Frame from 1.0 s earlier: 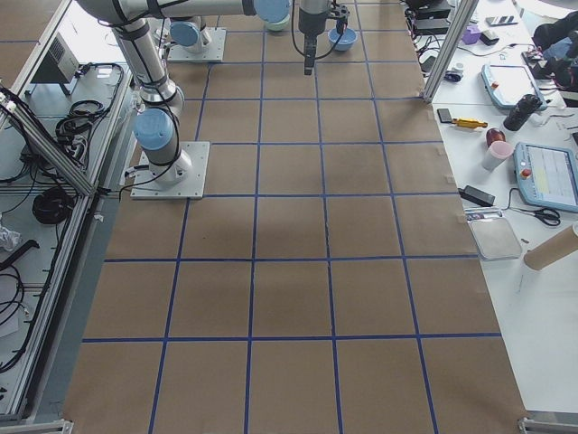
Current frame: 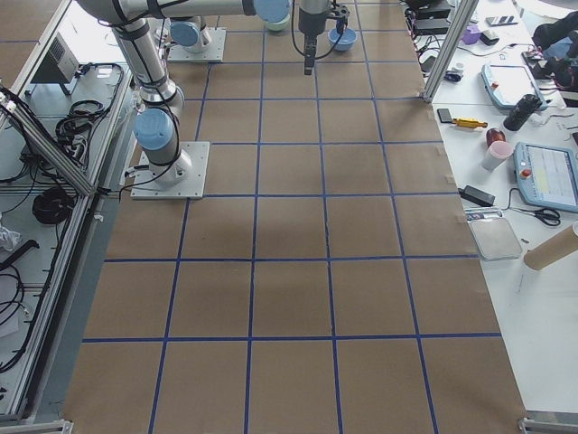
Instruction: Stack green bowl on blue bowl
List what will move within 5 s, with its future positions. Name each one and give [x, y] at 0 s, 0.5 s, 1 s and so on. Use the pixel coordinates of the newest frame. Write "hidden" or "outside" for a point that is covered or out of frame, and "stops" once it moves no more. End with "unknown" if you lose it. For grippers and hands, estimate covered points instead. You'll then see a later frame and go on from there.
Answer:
green bowl: [277, 22] [277, 22] [277, 22] [277, 22] [277, 22] [277, 22] [277, 22] [278, 14] hidden hidden [340, 5]

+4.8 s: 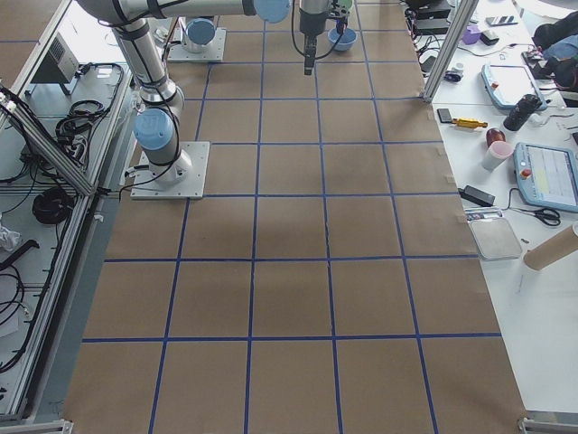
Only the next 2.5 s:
green bowl: [339, 1] [342, 14] [345, 26] [344, 29] stops

